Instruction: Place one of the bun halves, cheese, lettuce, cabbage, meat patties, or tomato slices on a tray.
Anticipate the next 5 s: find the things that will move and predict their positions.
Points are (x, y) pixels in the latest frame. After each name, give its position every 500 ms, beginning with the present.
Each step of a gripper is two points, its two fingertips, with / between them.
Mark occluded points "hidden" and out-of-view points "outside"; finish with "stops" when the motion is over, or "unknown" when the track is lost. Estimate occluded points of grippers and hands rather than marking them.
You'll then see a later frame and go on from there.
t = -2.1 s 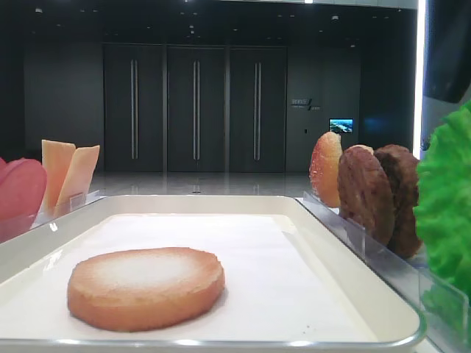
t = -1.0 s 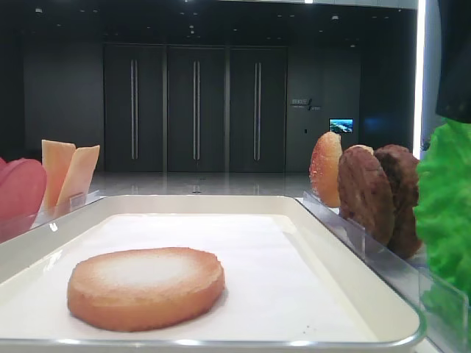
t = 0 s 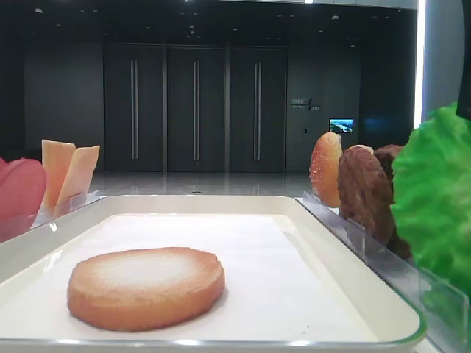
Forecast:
green lettuce leaf: (453, 199) (366, 118) (278, 65) (184, 97) (90, 128) (65, 140) (73, 144) (80, 147) (86, 170) (92, 195) (97, 219)
black robot gripper: outside outside outside outside (106, 57)/(116, 84) (111, 60)/(120, 86) (119, 65)/(127, 89) (127, 70)/(135, 92) (130, 94)/(137, 116) (132, 120)/(139, 142) (134, 145)/(141, 166)

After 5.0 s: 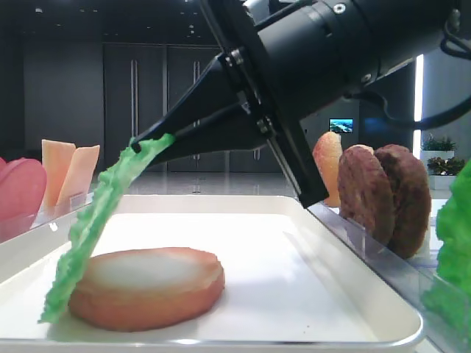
green lettuce leaf: (97, 219) (102, 220) (107, 249) (114, 272) stops
black robot gripper: (133, 145)/(141, 166) (141, 147)/(150, 169) (139, 133)/(175, 179) (174, 126)/(214, 167) (216, 102)/(256, 132) outside outside outside outside outside outside

